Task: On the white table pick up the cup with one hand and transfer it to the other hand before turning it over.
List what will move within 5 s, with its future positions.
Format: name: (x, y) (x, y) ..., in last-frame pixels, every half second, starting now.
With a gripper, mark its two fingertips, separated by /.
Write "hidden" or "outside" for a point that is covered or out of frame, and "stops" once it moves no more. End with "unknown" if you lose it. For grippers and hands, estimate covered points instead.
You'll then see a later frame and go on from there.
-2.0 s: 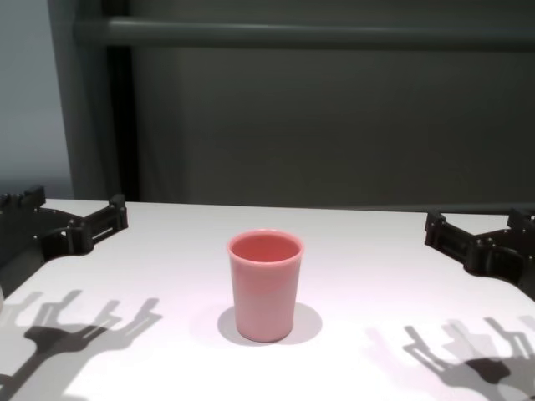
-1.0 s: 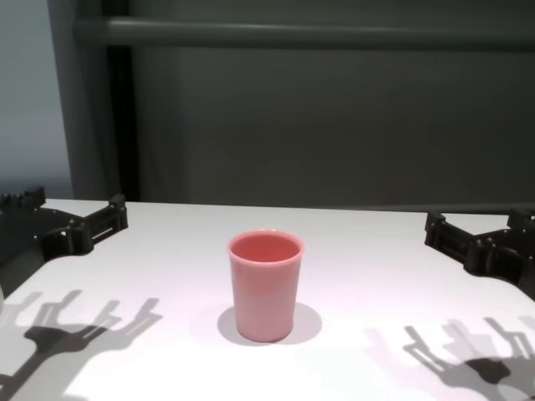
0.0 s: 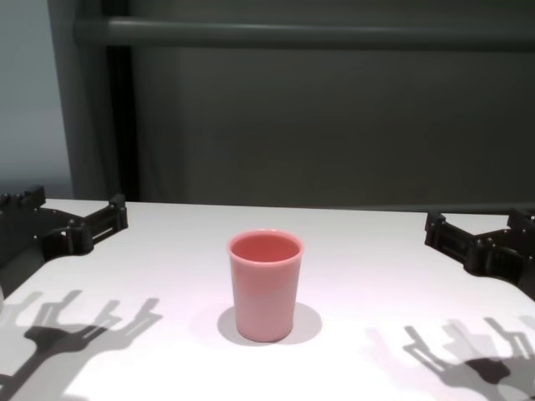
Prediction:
robot's left gripper: (45, 192)/(118, 200) (45, 192)/(118, 200) (45, 192)/(118, 200) (45, 192)/(118, 200) (45, 192)/(118, 200) (46, 191)/(120, 201) (52, 177)/(124, 197) (59, 147)/(127, 184) (80, 112)/(137, 169) (119, 87)/(156, 164) (165, 90)/(175, 177)

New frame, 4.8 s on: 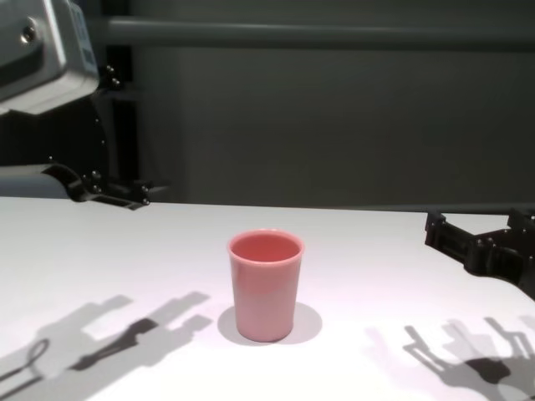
robot's left gripper: (147, 85)/(168, 170) (186, 103)/(180, 192) (210, 134)/(180, 218) (232, 159)/(187, 236) (250, 180)/(197, 251) (262, 206)/(201, 270) (276, 227)/(211, 285) (283, 240)/(218, 294) (282, 250)/(214, 299) (283, 258)/(212, 302) (281, 265)/(210, 306)

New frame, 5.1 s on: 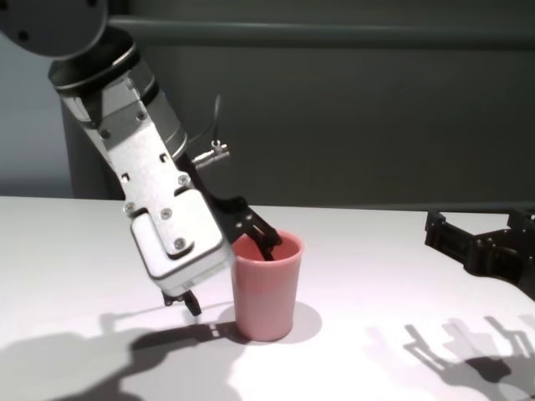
pink plastic cup: (265, 284) (265, 284) (265, 284) (264, 282) (257, 274) (256, 270) (256, 270) (262, 272) (271, 270) (277, 251) (282, 225)
robot's left gripper: (280, 265)/(209, 306) (276, 265)/(205, 305) (271, 268)/(211, 302) (258, 275)/(224, 294) (246, 279)/(235, 286) (242, 280)/(237, 283) (242, 280)/(237, 283) (247, 281)/(242, 284) (257, 284)/(251, 287) (269, 273)/(265, 277) (279, 252)/(275, 257)

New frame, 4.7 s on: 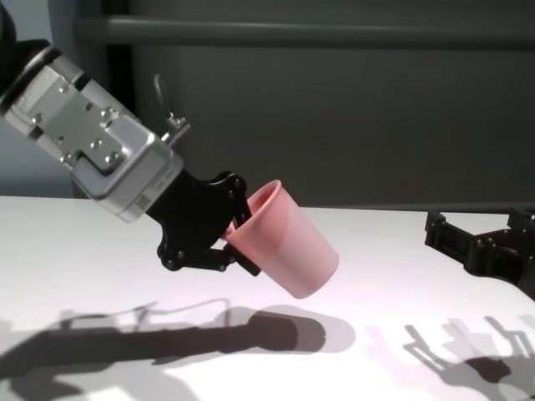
pink plastic cup: (279, 240) (283, 215) (288, 190) (292, 167) (299, 152) (306, 137) (309, 121) (308, 102) (305, 89) (309, 64) (313, 37)
robot's left gripper: (273, 263)/(269, 268) (281, 244)/(278, 250) (284, 220)/(282, 226) (290, 190)/(288, 196) (298, 174)/(297, 180) (306, 164)/(305, 170) (313, 143)/(312, 148) (311, 126)/(311, 131) (310, 110)/(311, 115) (314, 84)/(315, 90) (319, 60)/(319, 65)

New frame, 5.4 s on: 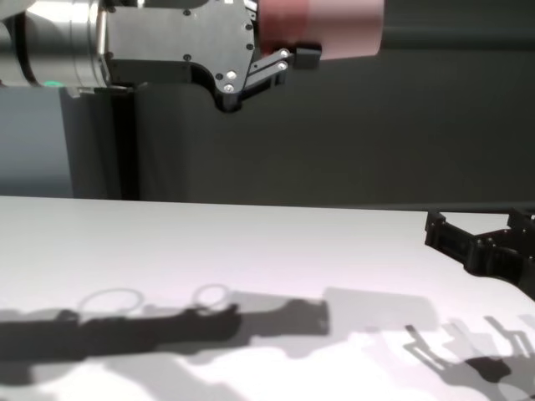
robot's right gripper: (438, 213)/(516, 212) (438, 213)/(516, 212) (438, 213)/(516, 212) (438, 213)/(516, 212) (438, 213)/(515, 212) (442, 219)/(518, 221) (465, 220)/outside (477, 209)/outside (474, 190)/(531, 221) (477, 170)/(523, 210) (471, 155)/(504, 204)

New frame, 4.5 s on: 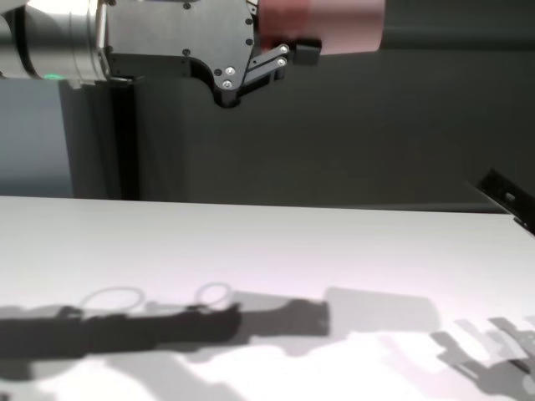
robot's right gripper: (477, 170)/(523, 210) (471, 155)/(504, 204) (466, 136)/(486, 194) (475, 98)/(481, 163) (474, 53)/(470, 126) (451, 13)/(442, 94) outside/(416, 66) outside/(400, 47) outside/(393, 34) outside/(393, 37) outside/(388, 48)

